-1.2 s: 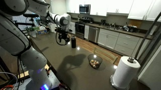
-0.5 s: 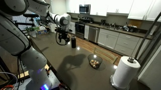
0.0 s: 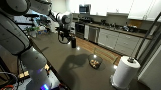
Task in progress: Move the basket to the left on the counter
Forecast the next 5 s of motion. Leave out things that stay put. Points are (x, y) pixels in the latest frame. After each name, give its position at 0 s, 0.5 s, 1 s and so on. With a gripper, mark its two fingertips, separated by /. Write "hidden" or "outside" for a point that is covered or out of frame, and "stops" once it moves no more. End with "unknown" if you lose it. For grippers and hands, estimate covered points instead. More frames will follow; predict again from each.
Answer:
black wire mesh basket: (95, 61) (95, 61) (95, 61) (95, 61) (95, 61) (95, 61) (95, 61) (95, 61) (95, 61) (94, 61) (91, 60)
gripper: (68, 43)/(63, 41) (74, 40)/(69, 38) (81, 43)/(77, 40) (87, 47)/(82, 45) (91, 50)/(86, 47) (94, 53)/(89, 51) (94, 55)/(90, 52) (92, 57)/(88, 54) (91, 58)/(89, 56) (90, 57)/(90, 57) (88, 57)/(88, 57)

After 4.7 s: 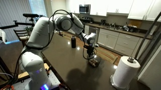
black wire mesh basket: (94, 61) (89, 59) (84, 57) (77, 55) (74, 53) (71, 53) stops
gripper: (90, 57)/(89, 57) (86, 56)/(85, 56) (79, 55)/(79, 55) (71, 53)/(71, 53) (67, 51)/(66, 51) (65, 52)/(65, 52) (66, 51)/(64, 52) (68, 50)/(63, 50) (68, 46)/(63, 46) (73, 43)/(68, 43) (78, 40)/(73, 40)

